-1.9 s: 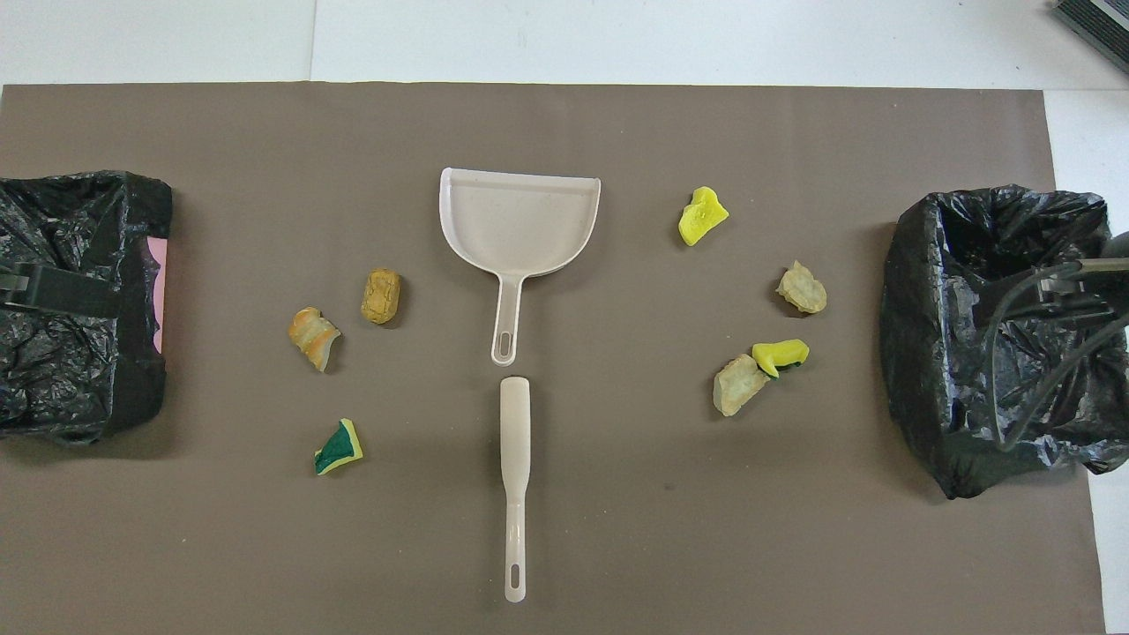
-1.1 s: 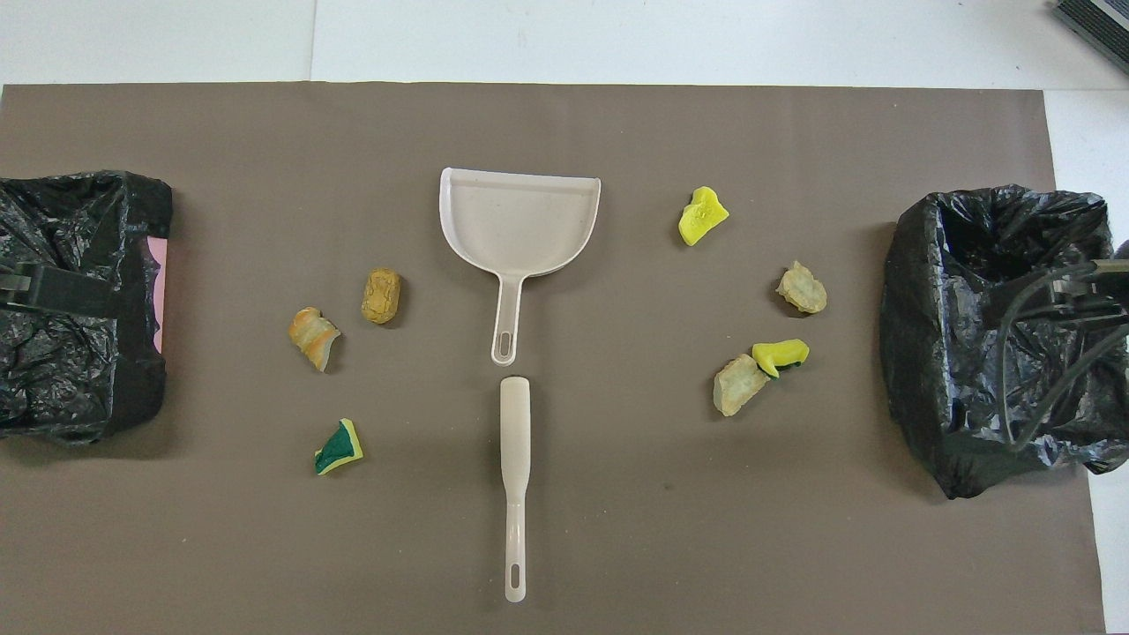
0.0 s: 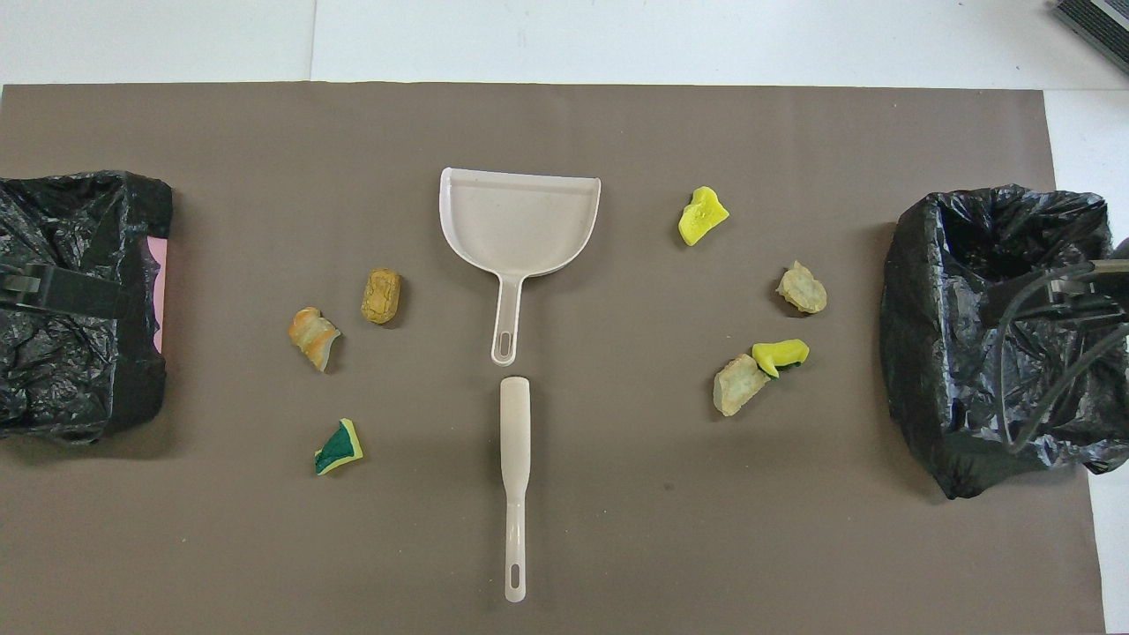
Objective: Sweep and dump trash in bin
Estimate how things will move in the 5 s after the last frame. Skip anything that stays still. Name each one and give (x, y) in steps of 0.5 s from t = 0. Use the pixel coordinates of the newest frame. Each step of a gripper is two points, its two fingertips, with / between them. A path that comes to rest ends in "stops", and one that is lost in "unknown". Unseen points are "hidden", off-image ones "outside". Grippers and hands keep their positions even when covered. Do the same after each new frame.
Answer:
beige dustpan: (519, 240) (519, 240) (519, 240) (519, 240) (519, 240) (519, 240) (519, 240) (519, 240) (523, 240) (532, 226) (539, 225)
beige hand brush: (515, 485) (515, 485) (515, 485) (515, 485) (515, 485) (515, 485) (515, 485) (512, 486) (446, 494) (373, 497) (292, 521)
robot's left gripper: (117, 305)/(11, 290) (128, 313)/(23, 299) (249, 376)/(149, 361) (435, 467)/(348, 453) (515, 519)/(441, 505) (546, 552)/(478, 541) (525, 551)/(500, 547) (512, 560)/(493, 557) (425, 557)/(405, 552) (342, 571)/(319, 572) (334, 575)/(313, 588)
robot's right gripper: (1085, 316)/(988, 315) (1097, 324)/(1000, 322) (1084, 331)/(989, 330) (910, 272)/(825, 279) (759, 264)/(683, 262) (673, 273)/(602, 264) (588, 291)/(522, 276) (548, 308)/(492, 297) (529, 313)/(501, 309) (553, 279)/(531, 278) (580, 289)/(558, 296)

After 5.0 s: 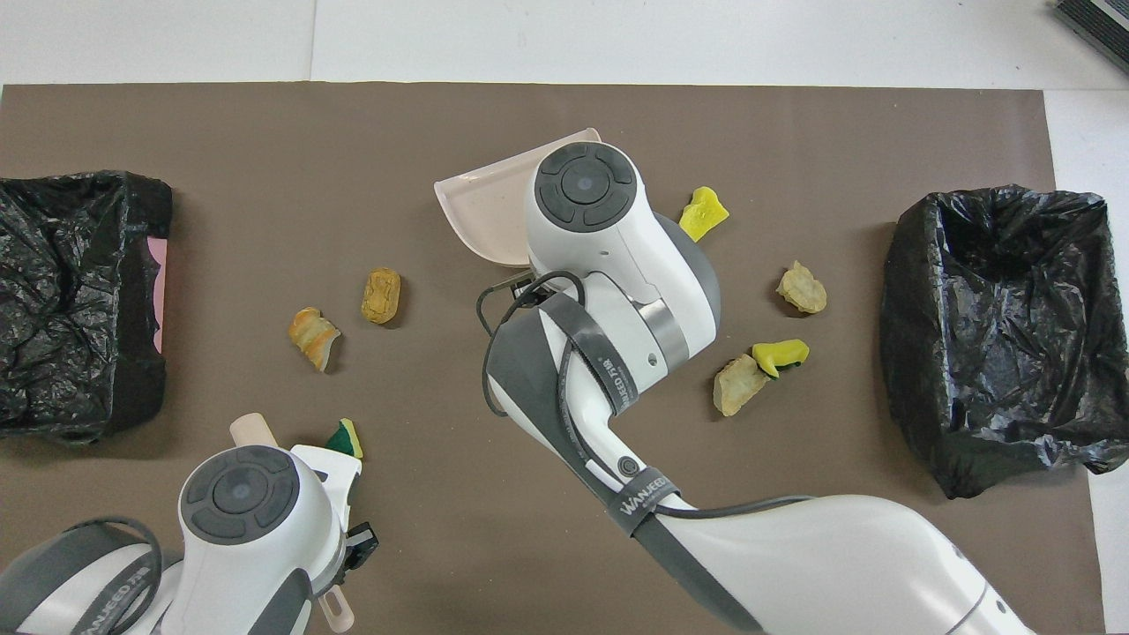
beige dustpan: (538, 222) (552, 281) (578, 321) (589, 346) (591, 352) (582, 362) stops
beige hand brush: (293, 520) (284, 540) (299, 530) (337, 490) (348, 456) (368, 398) (344, 381) (284, 384) (301, 398) (343, 399) (442, 411)
golden brown nugget: (381, 295) (381, 295) (381, 295) (381, 295) (381, 295) (381, 295) (381, 295) (381, 295) (381, 295) (390, 292) (406, 286)
striped bread piece: (316, 337) (316, 337) (316, 337) (316, 337) (316, 337) (316, 337) hidden (317, 335) (328, 333) (372, 342) (470, 357)
green and yellow sponge wedge: (339, 448) (339, 448) (339, 448) (346, 440) (363, 420) (388, 379) (397, 383) (397, 383) (397, 383) (403, 386) (480, 402)
robot's left gripper: (335, 574)/(313, 587) (355, 574)/(337, 592) (383, 527)/(375, 548) (418, 487)/(414, 508) (431, 443)/(422, 462) (430, 417)/(418, 435) (346, 420)/(327, 431) (301, 445)/(280, 450) (318, 457)/(297, 460) (400, 460)/(380, 461) (471, 474)/(452, 474)
robot's right gripper: (578, 288)/(555, 295) (629, 309)/(614, 326) (676, 320)/(674, 341) (674, 330)/(675, 352) (673, 335)/(674, 357) (665, 339)/(668, 360) stops

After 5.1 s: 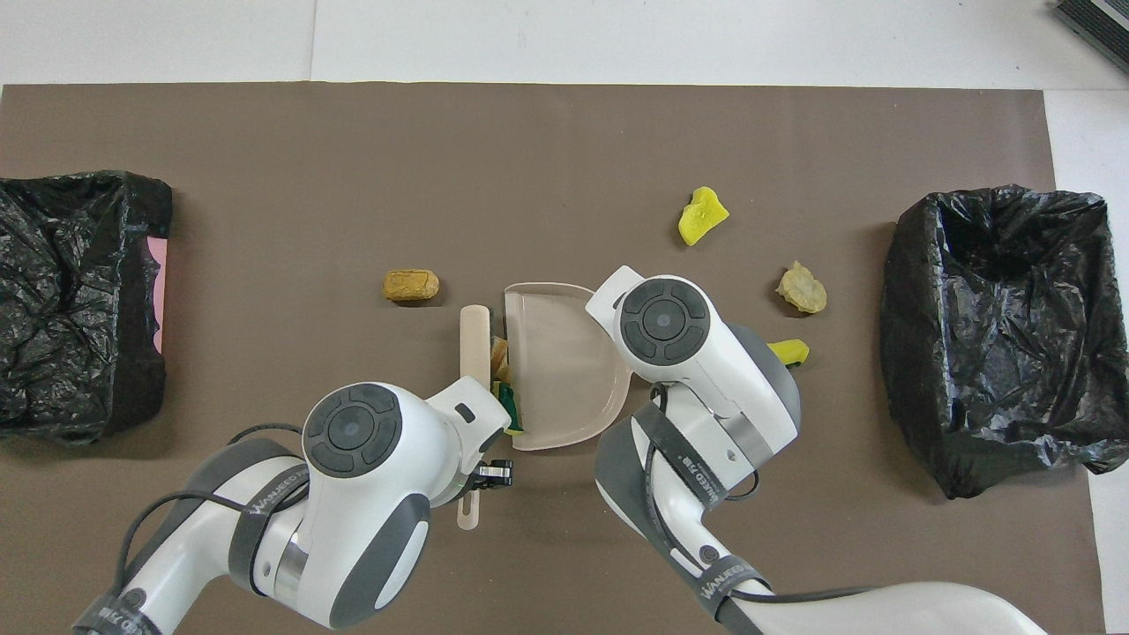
beige dustpan: (580, 362) (580, 362) (580, 362) (580, 362) (580, 363) (580, 365) (579, 365) (579, 365) (587, 359) (622, 333) (656, 311)
beige hand brush: (471, 415) (502, 385) (484, 341) (403, 318) (346, 316) (347, 331) (419, 379) (494, 418) (487, 417) (479, 457) (477, 494)
golden brown nugget: (411, 284) (411, 284) (411, 284) hidden (411, 284) (419, 286) (490, 311) (567, 338) (576, 332) (612, 306) (645, 283)
striped bread piece: (497, 362) (484, 356) (477, 355) (476, 355) (476, 355) (476, 355) (505, 375) (546, 404) (558, 402) (591, 378) (621, 357)
green and yellow sponge wedge: (505, 407) (518, 401) (527, 348) (527, 342) (527, 342) (527, 342) (548, 353) (579, 366) (593, 359) (630, 335) (664, 315)
robot's left gripper: (486, 478)/(466, 477) (518, 447)/(499, 449) (503, 403)/(483, 406) (404, 378)/(385, 381) (325, 380)/(306, 376) (343, 406)/(326, 399) (441, 463)/(422, 457) (510, 491)/(491, 487) (468, 462)/(447, 460) (447, 495)/(425, 497) (527, 594)/(506, 598)
robot's right gripper: (666, 342)/(668, 364) (666, 342)/(668, 364) (666, 342)/(668, 364) (666, 342)/(668, 364) (667, 345)/(668, 367) (666, 351)/(667, 373) (667, 352)/(667, 373) (667, 352)/(667, 374) (667, 352)/(667, 374) (685, 331)/(683, 354) (804, 290)/(803, 315)

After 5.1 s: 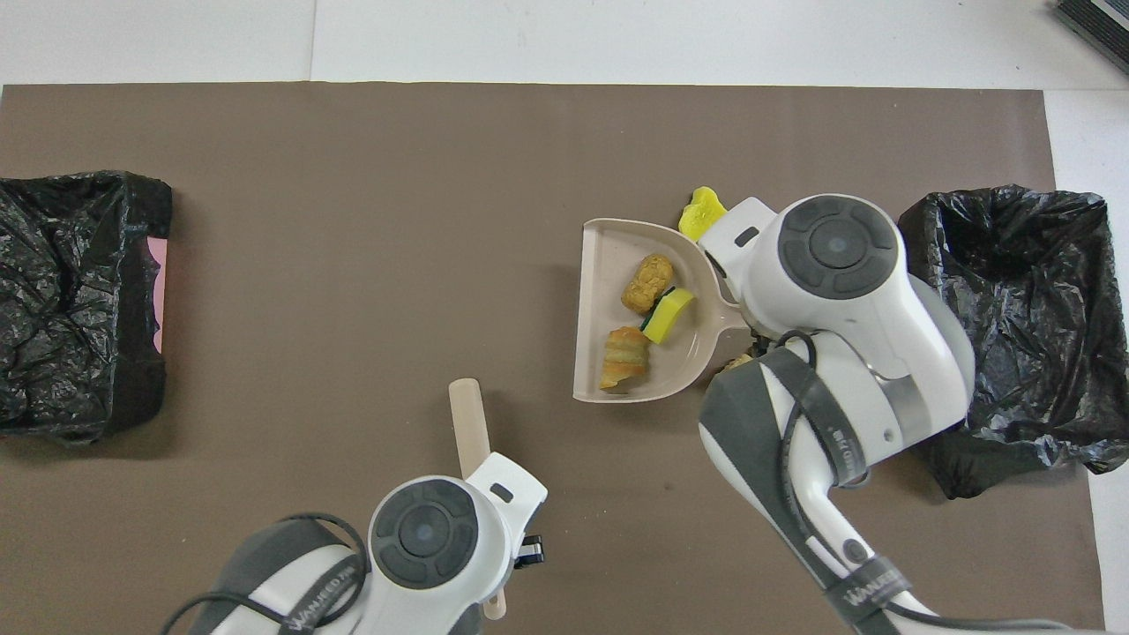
beige dustpan: (658, 310) (856, 293) (982, 313) (1077, 342) (1109, 361) (1115, 351) (1124, 314) (1089, 305) (1010, 328) (800, 310) (718, 299)
beige hand brush: (480, 497) (528, 563) stops
golden brown nugget: (647, 282) (840, 263) (962, 280) (1075, 310) (1068, 320) (1004, 313) (997, 314) hidden hidden hidden hidden
striped bread piece: (623, 356) (823, 346) (945, 364) (1057, 390) (1077, 399) (1029, 393) (1011, 393) hidden hidden hidden hidden
green and yellow sponge wedge: (667, 314) (863, 295) (987, 313) hidden hidden (1098, 350) (1081, 360) hidden hidden hidden (1078, 367)
robot's left gripper: (531, 601)/(511, 604) outside outside (561, 579)/(489, 591) (442, 442)/(359, 439) (323, 365)/(233, 353) (129, 336)/(31, 314) (100, 307)/outside (95, 318)/outside stops
robot's right gripper: (817, 286)/(816, 311) (965, 272)/(968, 297) (1105, 288)/(1109, 314) outside outside outside outside outside outside (904, 303)/(902, 328) (774, 336)/(760, 356)

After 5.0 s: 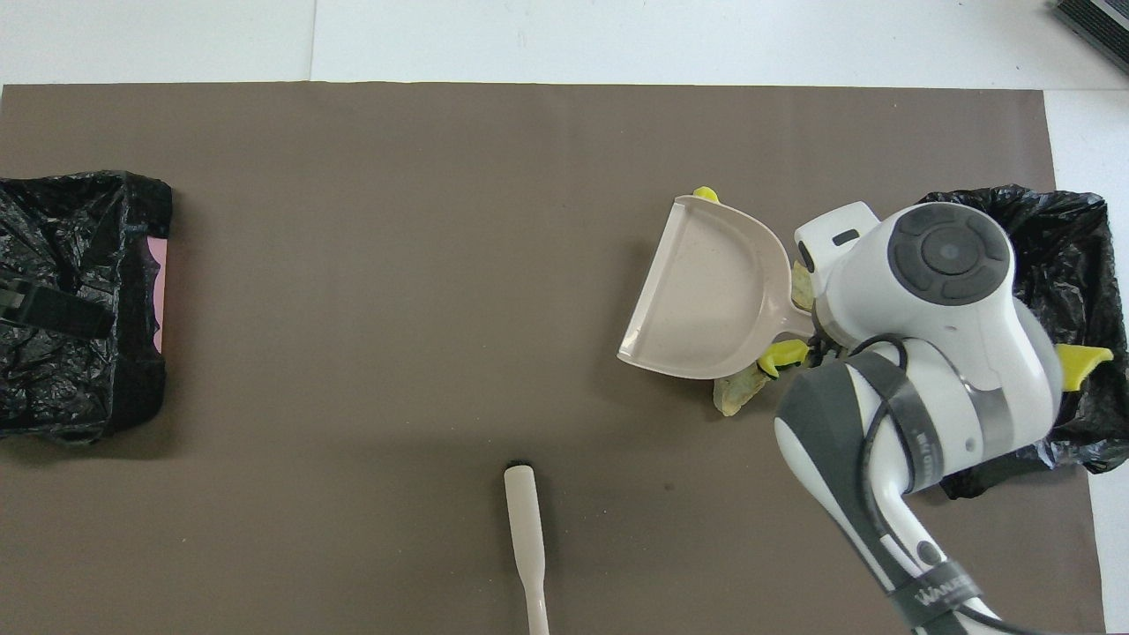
beige dustpan: (722, 300) (649, 286) (595, 277) (570, 272) (561, 270) stops
beige hand brush: (529, 564) (529, 564) (529, 564) (529, 564) (529, 564) (529, 564) (529, 564) (529, 564) (529, 564) (529, 564) (546, 547)
robot's left gripper: (97, 324)/outside (97, 324)/outside (94, 324)/outside (72, 323)/outside (73, 323)/outside (73, 323)/outside (73, 323)/outside (88, 325)/outside (248, 320)/(153, 296) (437, 331)/(356, 317) (538, 338)/(466, 331)
robot's right gripper: (778, 334)/(764, 354) (692, 359)/(670, 366) (595, 350)/(573, 352) (584, 328)/(540, 328) (607, 344)/(537, 344) (599, 443)/(528, 453) (602, 556)/(533, 574) (585, 602)/(521, 622) (575, 615)/(525, 631) (571, 620)/(529, 633) (543, 610)/(524, 614)

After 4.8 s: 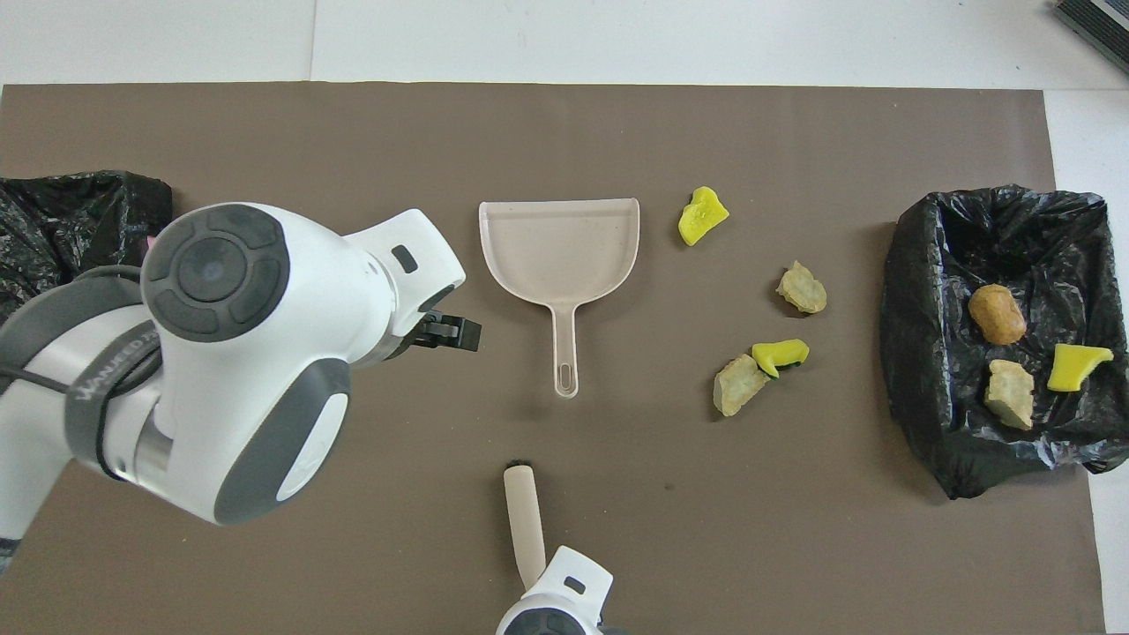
beige dustpan: (561, 270) (561, 270) (561, 270) (561, 270) (559, 268) (545, 274) (533, 296) (565, 355) (581, 383) (575, 391) (558, 384)
beige hand brush: (529, 564) (564, 528) (622, 489) (709, 443) (792, 397) (840, 362) (863, 339) (869, 358) (791, 377) (696, 387) (671, 378)
yellow sponge scrap with green backing: (780, 356) (780, 356) (780, 356) (782, 356) (796, 346) (817, 333) (821, 335) (803, 355) (747, 358) (657, 362) (602, 358)
large tan chunk: (739, 385) (739, 385) (739, 385) (739, 385) (739, 385) (739, 385) (739, 385) (739, 385) (707, 392) (659, 407) (629, 405)
small tan chunk: (803, 288) (803, 288) (803, 288) (803, 288) (803, 288) (803, 288) (803, 288) (799, 288) (736, 289) (654, 291) (620, 289)
robot's left gripper: (497, 336)/(420, 324) (564, 341)/(495, 338) (585, 345)/(518, 342) (578, 346)/(537, 343) (568, 346)/(547, 344) (516, 351)/(495, 343) (471, 368)/(457, 350) (477, 395)/(470, 374) (496, 416)/(490, 395) (484, 428)/(478, 407) (465, 418)/(458, 397)
robot's right gripper: (553, 620)/(534, 625) (549, 581)/(530, 583) (623, 548)/(603, 545) (719, 487)/(700, 484) (800, 436)/(781, 434) (856, 407)/(835, 406) (897, 375)/(876, 377) (897, 402)/(877, 405) (811, 416)/(793, 419) (700, 430)/(683, 433) (668, 436)/(650, 439)

